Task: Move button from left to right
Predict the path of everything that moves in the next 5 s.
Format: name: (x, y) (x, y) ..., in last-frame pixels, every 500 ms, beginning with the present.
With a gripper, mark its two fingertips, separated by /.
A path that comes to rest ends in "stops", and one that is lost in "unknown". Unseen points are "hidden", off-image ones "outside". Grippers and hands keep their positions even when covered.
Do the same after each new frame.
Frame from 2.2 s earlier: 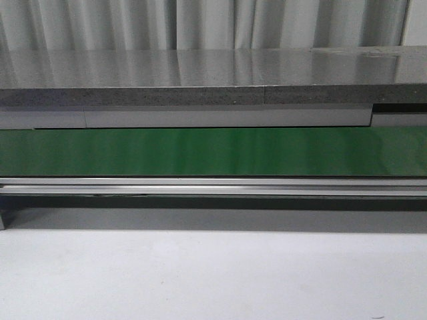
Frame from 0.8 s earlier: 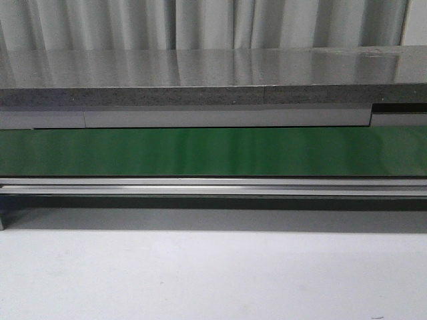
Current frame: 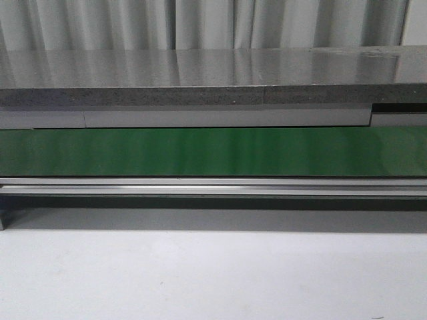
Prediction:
yellow push button switch: hidden hidden hidden hidden hidden hidden hidden hidden hidden (3, 137) (11, 141)

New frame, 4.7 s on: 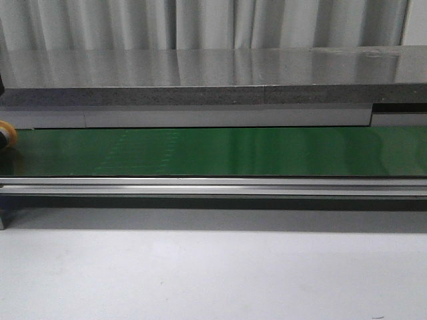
yellow push button switch: (3, 137) (16, 144) (36, 146) (65, 147) (93, 147) (120, 147) (151, 147) (183, 147) (215, 147) (245, 147) (273, 147)

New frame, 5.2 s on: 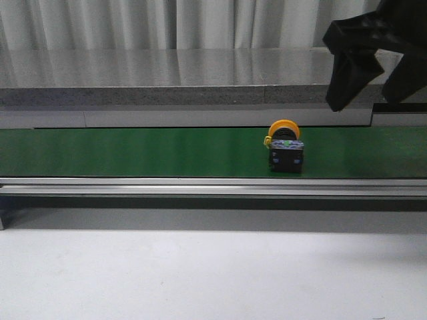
yellow push button switch: (285, 147) (322, 147) (336, 147) (338, 126) hidden hidden hidden hidden hidden hidden hidden
right gripper: (334, 109)/(390, 101) (306, 131)/(360, 127) (314, 152)/(351, 147) (315, 131)/(349, 127) outside outside outside outside outside outside outside

